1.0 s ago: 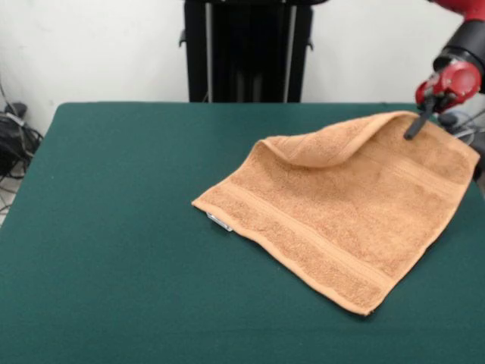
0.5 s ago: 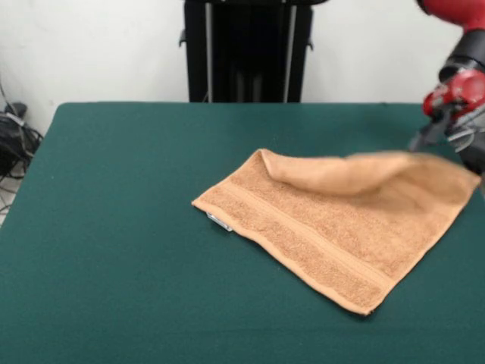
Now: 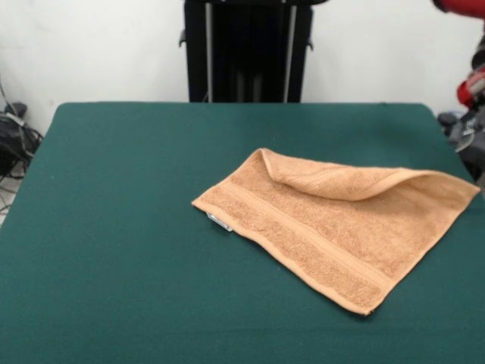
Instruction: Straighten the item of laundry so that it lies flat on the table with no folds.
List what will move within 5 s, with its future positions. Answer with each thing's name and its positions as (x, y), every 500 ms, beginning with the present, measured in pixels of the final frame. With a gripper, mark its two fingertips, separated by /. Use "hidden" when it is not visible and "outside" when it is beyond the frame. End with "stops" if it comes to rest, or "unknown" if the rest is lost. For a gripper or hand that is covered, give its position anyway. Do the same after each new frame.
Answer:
robot gripper: (450, 142)/(459, 146) (447, 134)/(455, 139) (428, 140)/(442, 137) (408, 137)/(427, 134) (389, 123)/(411, 125) (363, 115)/(387, 120) (333, 147)/(356, 156) (300, 189)/(321, 202) (283, 200)/(301, 215) (278, 205)/(293, 221) (278, 197)/(287, 213)

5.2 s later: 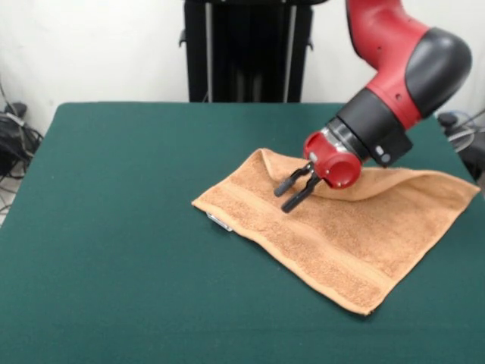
robot gripper: (277, 193)/(285, 210) (279, 185)/(286, 200) (279, 183)/(283, 198) (280, 183)/(280, 198) (292, 180)/(290, 195) (305, 173)/(303, 189) (311, 169)/(308, 185) (322, 167)/(320, 184) (330, 166)/(330, 184) (338, 161)/(342, 179) (343, 151)/(351, 167)

